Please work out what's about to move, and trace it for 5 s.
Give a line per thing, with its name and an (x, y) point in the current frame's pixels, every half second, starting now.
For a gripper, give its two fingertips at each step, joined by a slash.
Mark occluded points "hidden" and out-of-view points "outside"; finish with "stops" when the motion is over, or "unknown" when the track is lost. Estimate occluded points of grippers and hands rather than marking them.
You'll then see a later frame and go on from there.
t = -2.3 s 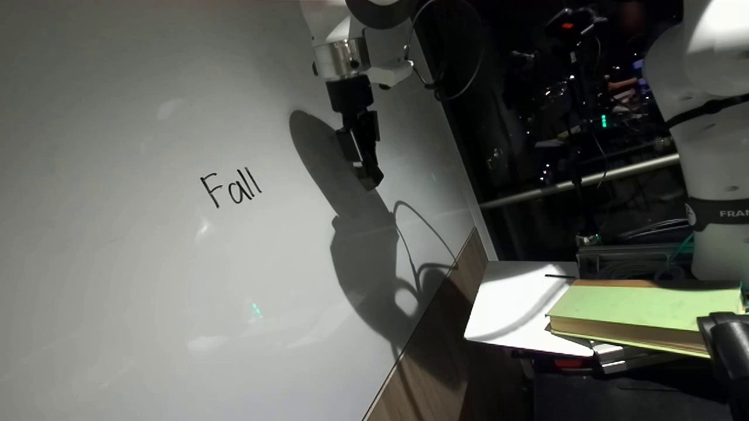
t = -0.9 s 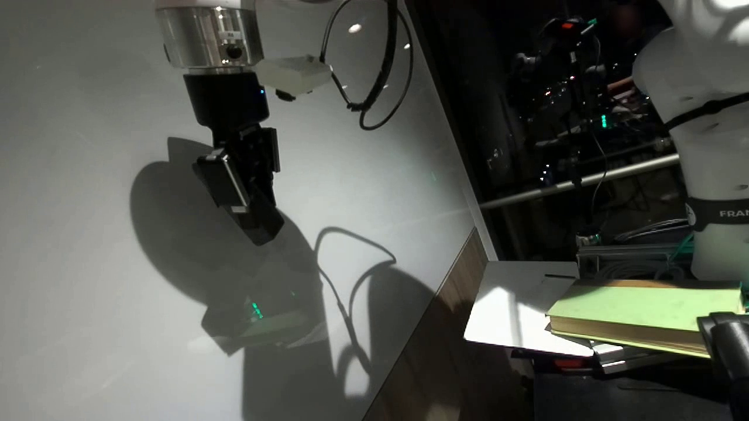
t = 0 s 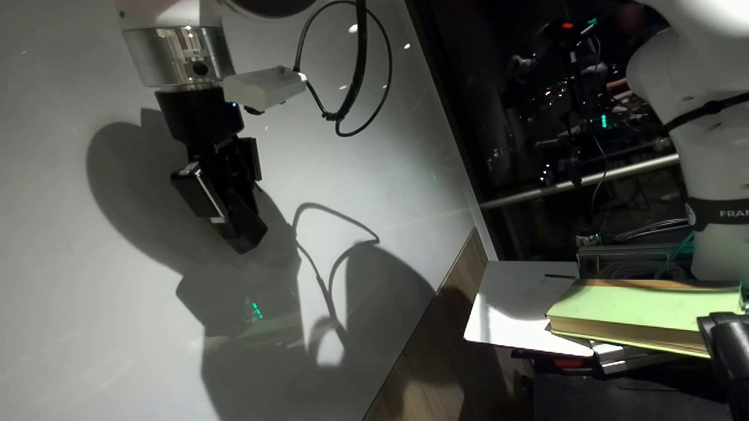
black whiteboard eraser: (220, 208) (243, 202) (274, 196) (311, 187) (311, 187) (284, 194) (243, 198) (214, 213) (190, 231) (226, 218) (270, 200)
gripper: (250, 216)/(233, 235) (262, 210)/(246, 228) (295, 202)/(283, 219) (333, 189)/(324, 204) (332, 189)/(322, 204) (313, 201)/(302, 218) (280, 207)/(265, 228) (239, 225)/(222, 250) (225, 236)/(207, 260) (244, 223)/(229, 246) (289, 203)/(280, 222)

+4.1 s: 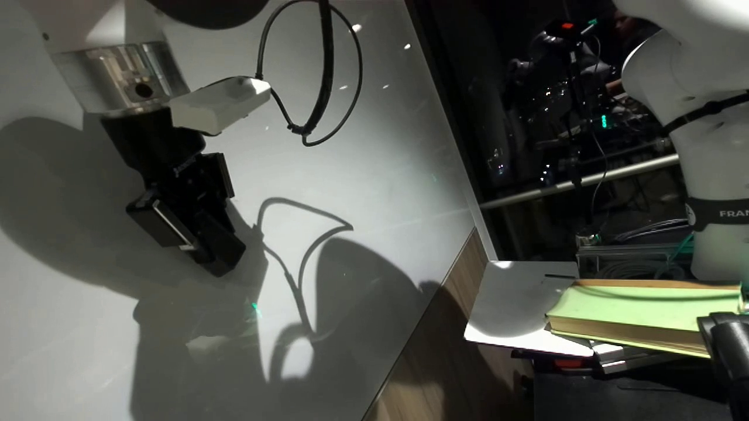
black whiteboard eraser: (187, 234) (232, 216) (276, 197) (320, 176) (357, 146) (370, 134) (351, 150) (304, 181) (256, 212) (229, 206) (237, 197)
gripper: (226, 235)/(208, 259) (248, 222)/(234, 244) (295, 199)/(286, 218) (338, 183)/(332, 197) (382, 147)/(377, 157) (390, 143)/(384, 150) (373, 154)/(368, 163) (317, 188)/(309, 204) (280, 224)/(270, 244) (254, 211)/(239, 229) (264, 200)/(251, 217)

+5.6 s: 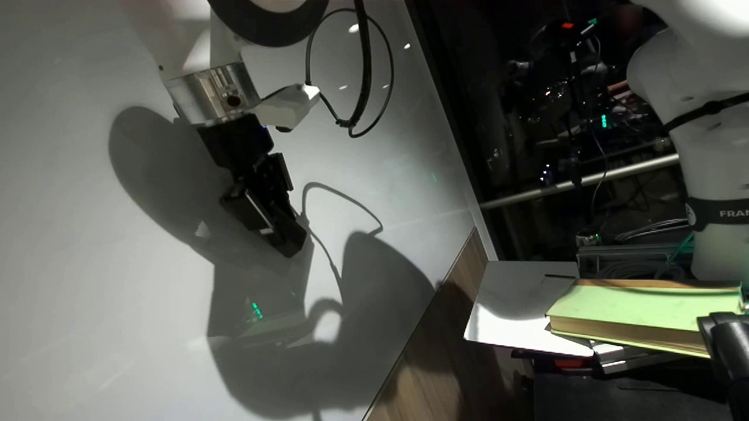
black whiteboard eraser: (263, 222) (267, 226) (250, 222) (241, 218) (228, 195) (229, 187) (271, 225) (324, 204) (386, 197) (448, 221) (484, 250)
gripper: (289, 223)/(279, 242) (295, 228)/(287, 248) (282, 227)/(272, 247) (270, 222)/(258, 241) (258, 203)/(245, 221) (257, 192)/(243, 209) (298, 228)/(289, 248) (339, 207)/(333, 225) (403, 192)/(399, 207) (466, 219)/(464, 235) (505, 247)/(505, 264)

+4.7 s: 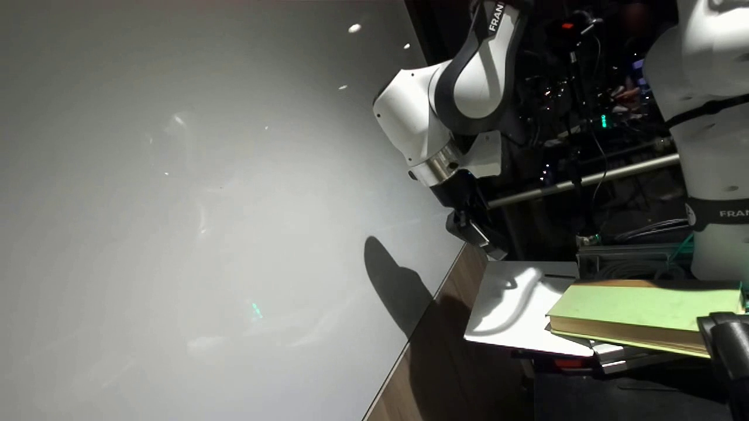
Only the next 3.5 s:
black whiteboard eraser: (476, 237) (490, 261) (504, 282) (510, 294) (510, 302) stops
gripper: (490, 233)/(490, 250) (507, 257)/(507, 274) (517, 280)/(518, 298) (520, 284)/(521, 304) (513, 273)/(513, 303) (479, 239)/(472, 259) (458, 173)/(455, 182) (467, 155)/(467, 162)

